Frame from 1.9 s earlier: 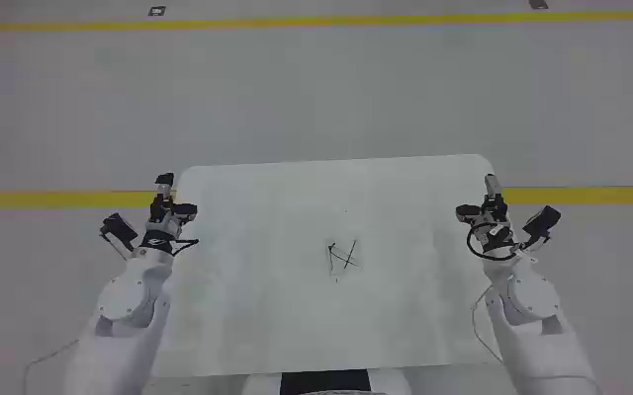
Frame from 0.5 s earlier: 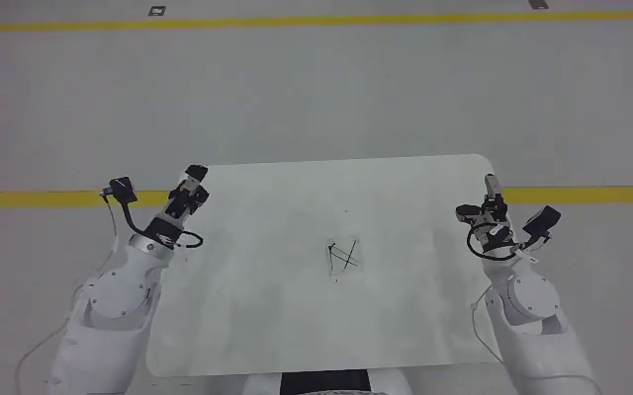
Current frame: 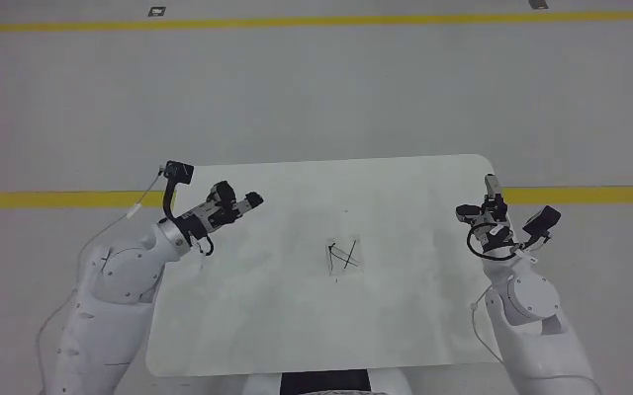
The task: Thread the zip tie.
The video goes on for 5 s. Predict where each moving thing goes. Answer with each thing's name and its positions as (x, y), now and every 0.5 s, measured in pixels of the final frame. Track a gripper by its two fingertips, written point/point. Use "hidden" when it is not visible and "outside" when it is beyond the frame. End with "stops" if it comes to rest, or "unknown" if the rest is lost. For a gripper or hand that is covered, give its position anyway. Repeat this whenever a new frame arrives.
robot's left gripper: (232, 190)/(261, 199) (269, 180)/(302, 206) (290, 206)/(319, 237) (290, 206)/(319, 237) (305, 207)/(333, 248) (314, 233)/(335, 280) (321, 230)/(333, 285) (331, 225)/(340, 281) (346, 226)/(351, 284) (353, 227)/(358, 284) (345, 228)/(352, 283)

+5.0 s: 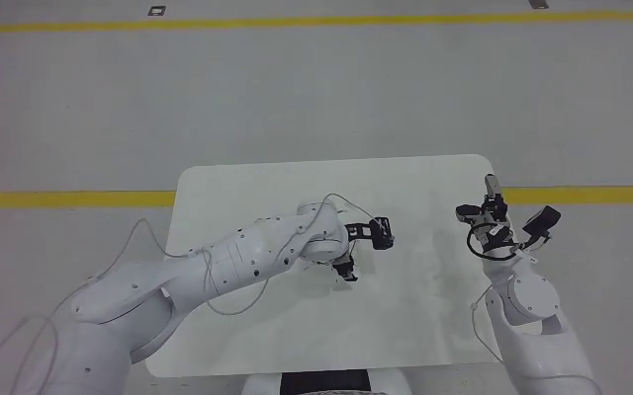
robot's left gripper: (345, 228)/(352, 283) (342, 233)/(347, 268) (344, 245)/(346, 255) (344, 256)/(345, 266) (336, 259)/(337, 270) (334, 253)/(336, 268) (338, 255)/(340, 266) (340, 259)/(341, 263) (341, 258)/(341, 258) (337, 253)/(339, 270) (339, 257)/(341, 267)

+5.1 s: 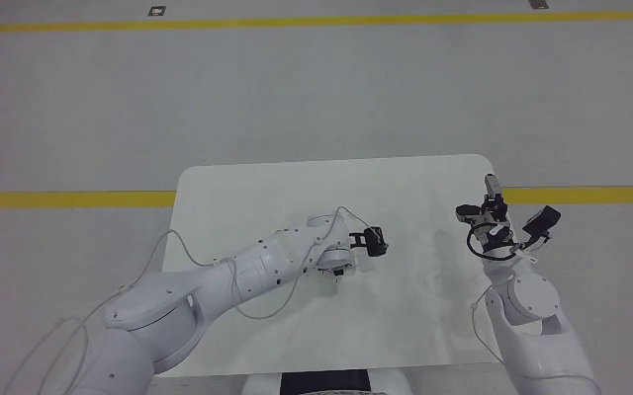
robot's left gripper: (340, 256)/(341, 267) (340, 258)/(343, 270) (340, 263)/(340, 263) (338, 256)/(340, 266) (337, 258)/(339, 269) (338, 264)/(338, 265) (339, 253)/(339, 254) (343, 252)/(343, 253) (350, 251)/(350, 251) (349, 251)/(350, 252) (346, 248)/(346, 248)

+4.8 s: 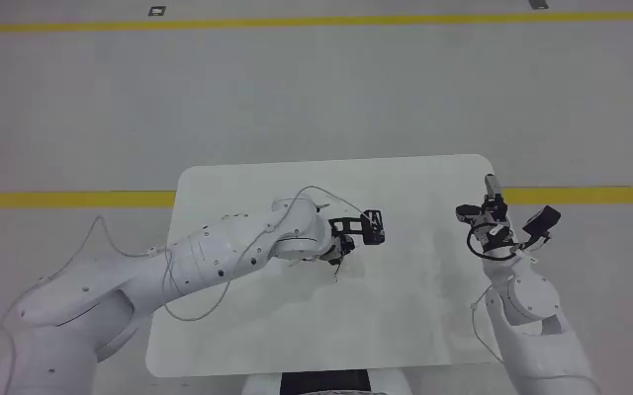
black zip tie: hidden hidden hidden hidden hidden hidden (285, 206) (292, 202) (293, 195) stops
robot's left gripper: (346, 249)/(346, 250) (346, 244)/(346, 245) (345, 238)/(345, 239) (340, 230)/(340, 231) (320, 193)/(320, 194) (300, 199)/(300, 199) (289, 208)/(289, 208) (294, 207)/(294, 208) (295, 192)/(295, 192) (299, 195)/(299, 196) (296, 203)/(296, 204)

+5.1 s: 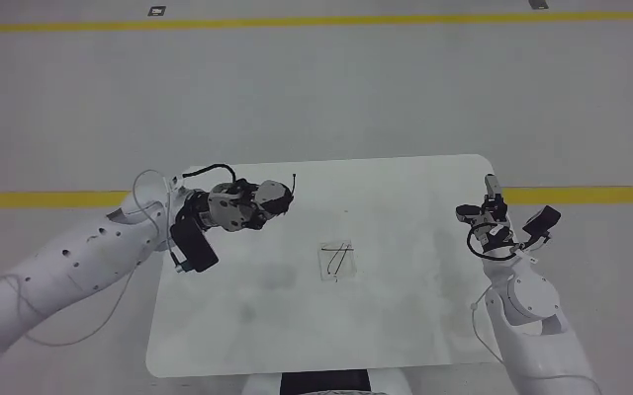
black zip tie: (291, 196) (292, 197) (290, 213) (288, 228) (293, 235) (301, 237) (303, 239) stops
robot's left gripper: (292, 200)/(292, 200) (292, 202)/(292, 203) (293, 207)/(293, 208) (287, 233)/(287, 233) (292, 242)/(293, 243) (297, 245)/(297, 245) (302, 246)/(302, 246) (302, 246)/(302, 246) (307, 244)/(307, 245) stops
robot's right gripper: (494, 172)/(465, 205) (494, 172)/(465, 205) (484, 160)/(460, 183) (415, 158)/(399, 168) (396, 168)/(387, 172) (377, 187)/(367, 186) (352, 205)/(352, 200) (336, 210)/(348, 197) (330, 209)/(338, 201) (330, 211)/(339, 203) (321, 221)/(330, 212)

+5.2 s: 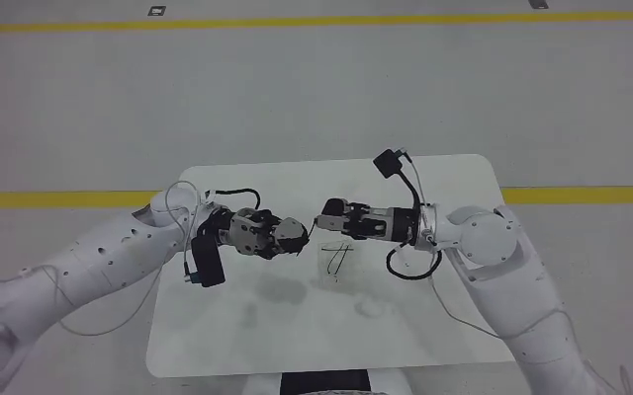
black zip tie: (307, 238) (307, 238) (307, 238) (307, 238) (307, 238) (307, 238) (307, 238) (307, 238) (316, 213) (320, 199) (319, 189)
robot's left gripper: (307, 242)/(307, 243) (307, 242)/(307, 243) (307, 242)/(307, 243) (307, 242)/(307, 243) (307, 242)/(307, 243) (307, 242)/(307, 243) (307, 242)/(307, 243) (305, 217)/(310, 265) (278, 188)/(296, 263) (267, 178)/(291, 255) (245, 165)/(274, 232)
robot's right gripper: (317, 223)/(324, 214) (312, 219)/(317, 214) (316, 216)/(318, 214) (317, 214)/(320, 211) (313, 219)/(316, 215) (311, 220)/(312, 219) (311, 219)/(311, 219) (313, 217)/(313, 217) (327, 187)/(328, 187) (331, 181)/(332, 181) (334, 166)/(334, 166)

